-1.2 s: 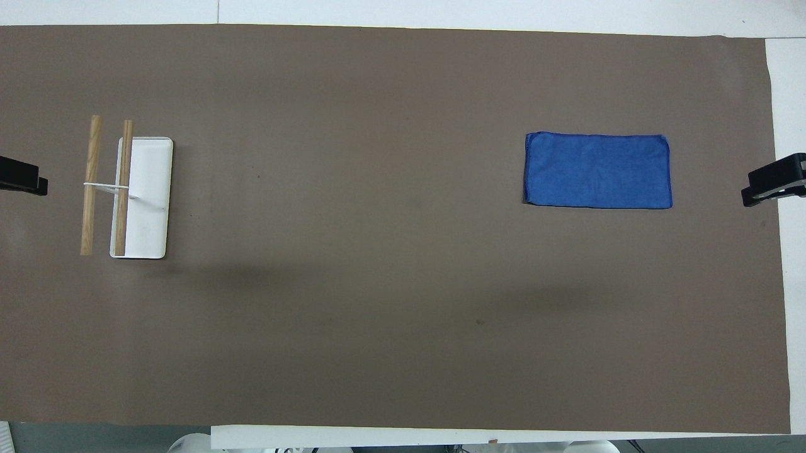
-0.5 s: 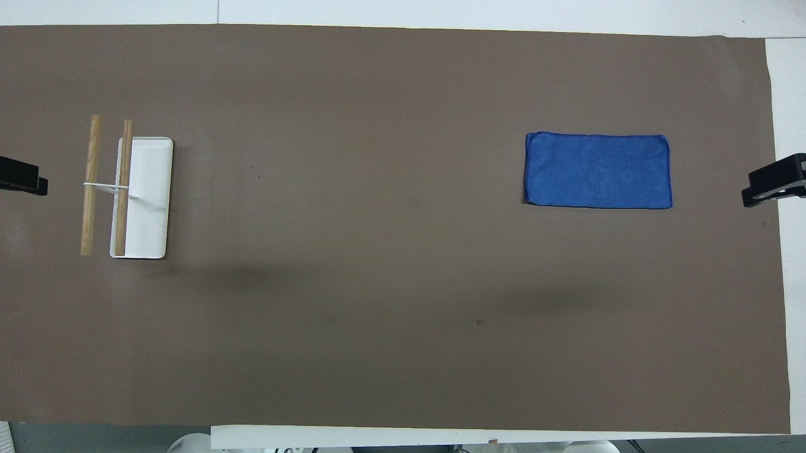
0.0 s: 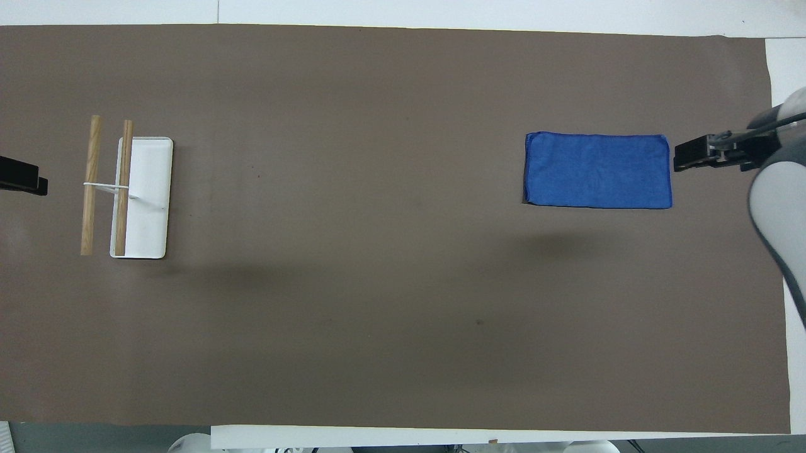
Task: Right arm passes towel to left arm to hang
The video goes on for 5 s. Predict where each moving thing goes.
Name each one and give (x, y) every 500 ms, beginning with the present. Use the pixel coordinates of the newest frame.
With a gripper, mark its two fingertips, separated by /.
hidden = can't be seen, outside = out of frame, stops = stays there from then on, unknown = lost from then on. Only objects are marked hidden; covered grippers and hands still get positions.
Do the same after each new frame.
blue towel: (598, 170) (598, 170) (598, 170) (597, 169) (596, 169) (515, 159) (386, 179) (314, 182) (294, 187) (283, 192) (281, 193)
robot's left gripper: (32, 185)/outside (32, 185)/outside (32, 185)/outside (32, 185)/outside (32, 185)/outside (32, 185)/outside (58, 189)/outside (169, 179)/(113, 211) (219, 151)/(196, 205) (257, 151)/(239, 202) (256, 161)/(247, 190)
robot's right gripper: (744, 165)/(681, 166) (646, 155)/(599, 154) (612, 163)/(572, 164) (609, 177)/(574, 179) (593, 176)/(590, 177) (523, 151)/(520, 151) (401, 160)/(399, 158) (328, 156)/(327, 153) (309, 161)/(309, 158) (299, 166)/(298, 163) (299, 166)/(298, 163)

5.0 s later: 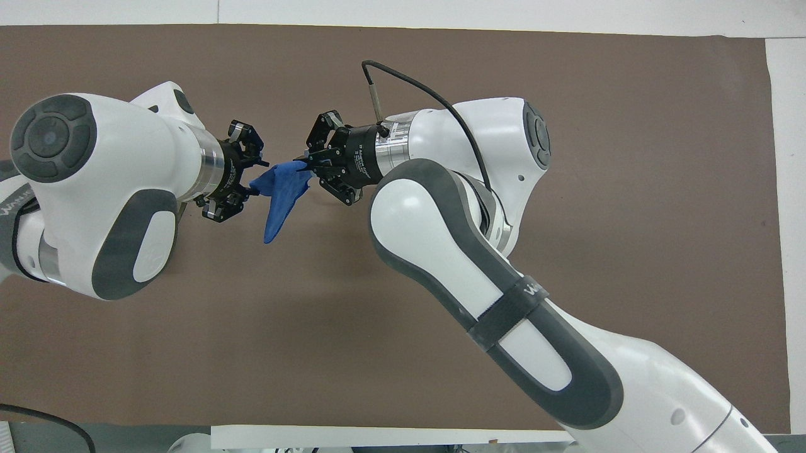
blue towel: (281, 193) (282, 193) (291, 189) (268, 172) (174, 174) (98, 153) (96, 162) (125, 162) stops
robot's left gripper: (256, 162)/(247, 190) (252, 175)/(252, 175) (251, 173)/(251, 174) (214, 148)/(214, 149) (117, 142)/(116, 143) outside outside (8, 156)/outside outside (6, 187)/outside (57, 158)/outside
robot's right gripper: (299, 166)/(298, 163) (299, 166)/(298, 163) (324, 175)/(309, 145) (520, 150)/(472, 125) (714, 136)/(645, 133) outside/(752, 171) outside/(747, 183) outside/(744, 204) outside/(743, 204) stops

